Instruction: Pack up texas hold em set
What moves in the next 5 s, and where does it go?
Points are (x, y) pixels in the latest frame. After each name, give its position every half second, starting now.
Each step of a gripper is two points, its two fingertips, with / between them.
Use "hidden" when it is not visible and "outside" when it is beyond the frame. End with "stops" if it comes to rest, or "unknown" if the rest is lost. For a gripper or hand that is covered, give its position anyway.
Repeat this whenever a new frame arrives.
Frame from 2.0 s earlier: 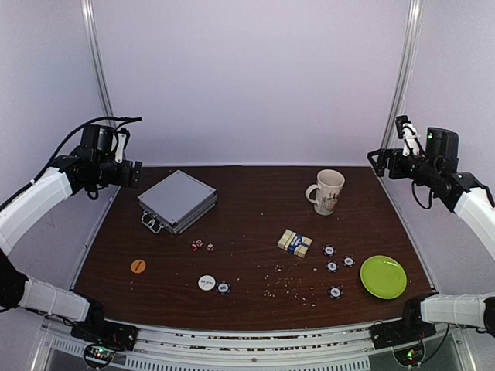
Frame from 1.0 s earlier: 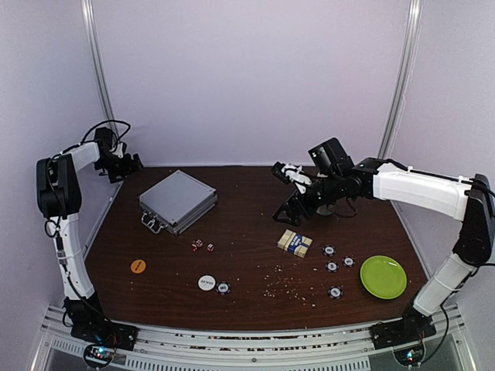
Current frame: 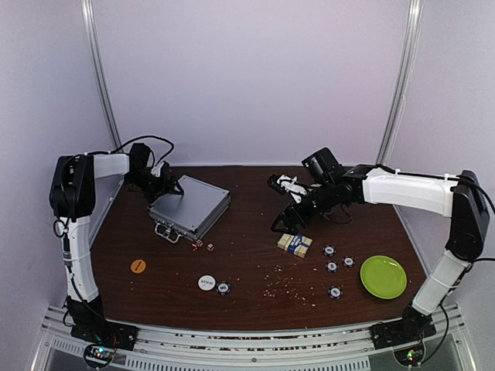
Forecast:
aluminum poker case: (189, 208) (209, 216) (227, 224) (229, 225) (228, 224) (228, 216) (227, 207) (228, 213) (228, 211) (228, 204) (227, 202)
red die: (194, 247) (202, 255) (210, 263) stops
red die: (199, 243) (220, 254) (240, 264) stops
red die: (210, 247) (228, 251) (247, 254) stops
left gripper: (183, 194)/(152, 205) (199, 205)/(171, 213) (214, 216)/(190, 221) (213, 218)/(190, 222) (213, 211)/(191, 215) (221, 162)/(213, 166) (199, 156)/(195, 161) (210, 193)/(205, 199) (225, 191)/(218, 201) (223, 164)/(220, 179) (220, 159)/(217, 174)
right gripper: (271, 229)/(295, 234) (265, 232)/(286, 235) (259, 235)/(277, 236) (257, 235)/(275, 235) (256, 228)/(273, 227) (252, 186)/(267, 188) (247, 161)/(260, 166) (245, 145)/(259, 153) (260, 161)/(277, 171) (267, 205)/(285, 212) (252, 239)/(264, 242)

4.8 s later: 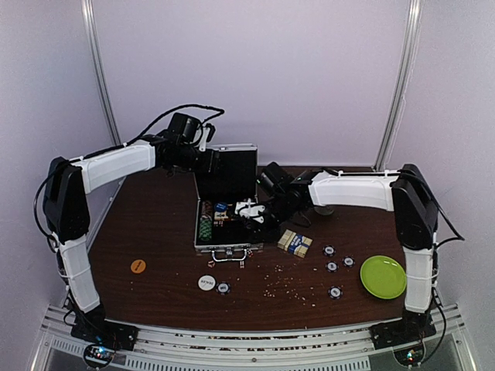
red die: (211, 264) (211, 264) (209, 266) (204, 271) (199, 274) stops
red die: (242, 265) (242, 265) (242, 268) (241, 273) (240, 277) stops
red die: (249, 254) (249, 254) (248, 257) (246, 265) (244, 272) stops
left gripper: (220, 157)/(217, 172) (219, 162)/(215, 177) (219, 164)/(215, 179) (220, 163)/(215, 178) (223, 159)/(218, 174) (216, 168)/(211, 184) (206, 214)/(199, 223) (202, 264)/(194, 266) (205, 272)/(197, 274) (204, 273)/(196, 274) (201, 273)/(194, 274)
right gripper: (251, 237)/(264, 240) (253, 243)/(266, 245) (253, 248)/(266, 250) (251, 252)/(264, 254) (249, 251)/(262, 253) (255, 237)/(268, 241) (269, 232)/(283, 234) (292, 228)/(308, 230) (296, 232)/(313, 235) stops

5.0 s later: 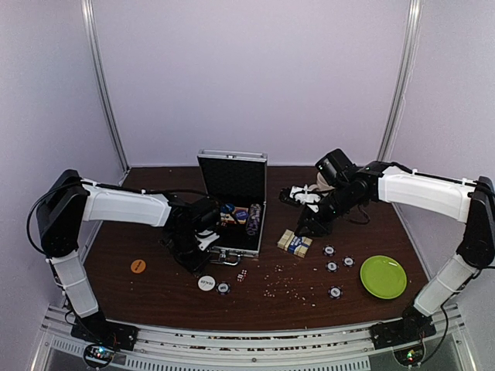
red die: (197, 274) hidden hidden (228, 225) (228, 225) (228, 226) hidden hidden hidden hidden hidden
left gripper: (200, 273)/(194, 274) (217, 245)/(211, 246) (233, 219)/(227, 220) (232, 224)/(225, 224) (232, 224)/(225, 225) (231, 222)/(224, 224) (240, 264)/(231, 265) (245, 278)/(235, 280) (244, 278)/(237, 280) (241, 278)/(235, 280) (236, 263)/(230, 264)
right gripper: (295, 234)/(311, 237) (296, 233)/(312, 235) (297, 231)/(313, 233) (298, 230)/(314, 233) (298, 230)/(314, 233) (298, 231)/(314, 233) (304, 225)/(321, 228) stops

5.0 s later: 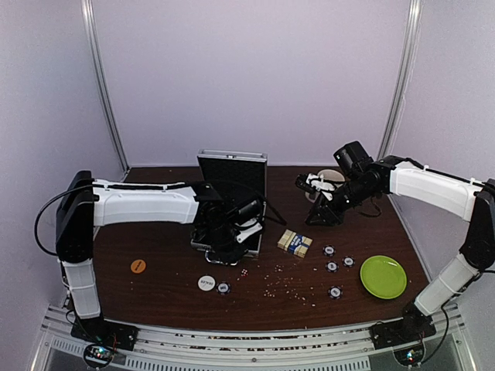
left gripper: (236, 261)/(230, 263) (235, 237)/(230, 239) (237, 231)/(232, 232) (238, 230)/(232, 230) (233, 227)/(226, 228) (233, 249)/(224, 250) (241, 273)/(232, 274) (246, 277)/(237, 279) (246, 276)/(239, 278) (240, 263)/(233, 265) (241, 238)/(235, 239)
right gripper: (306, 223)/(323, 225) (306, 223)/(323, 225) (306, 224)/(323, 226) (306, 226)/(323, 228) (306, 229)/(323, 231) stops

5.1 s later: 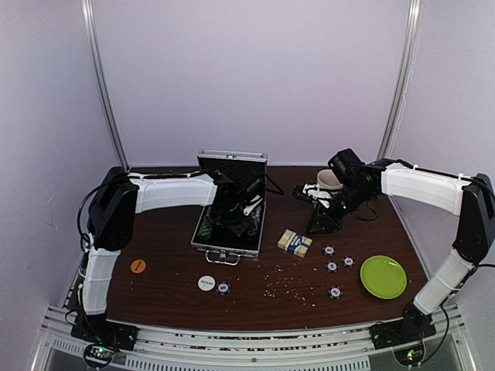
left gripper: (242, 233)/(236, 234) (241, 230)/(235, 230) (242, 230)/(236, 230) (243, 230)/(236, 230) (221, 228)/(213, 229) (212, 240)/(203, 242) (213, 261)/(202, 263) (213, 281)/(201, 284) (221, 259)/(210, 262) (230, 231)/(220, 234) (238, 219)/(227, 222)

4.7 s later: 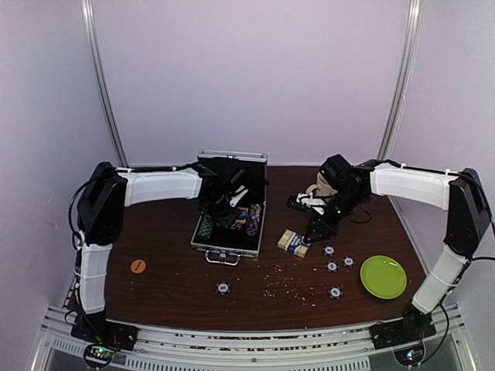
orange blind button: (138, 267) (138, 267) (138, 267) (138, 267) (138, 267) (138, 267) (138, 267) (141, 267) (164, 238) (210, 216) (229, 208)
left gripper: (232, 223)/(222, 226) (242, 217)/(231, 219) (246, 215)/(234, 217) (238, 220)/(226, 222) (198, 238)/(188, 240) (165, 254)/(151, 254) (146, 264)/(129, 264) (147, 264)/(134, 265) (170, 235)/(157, 237) (216, 212)/(203, 214) (234, 204)/(221, 207)

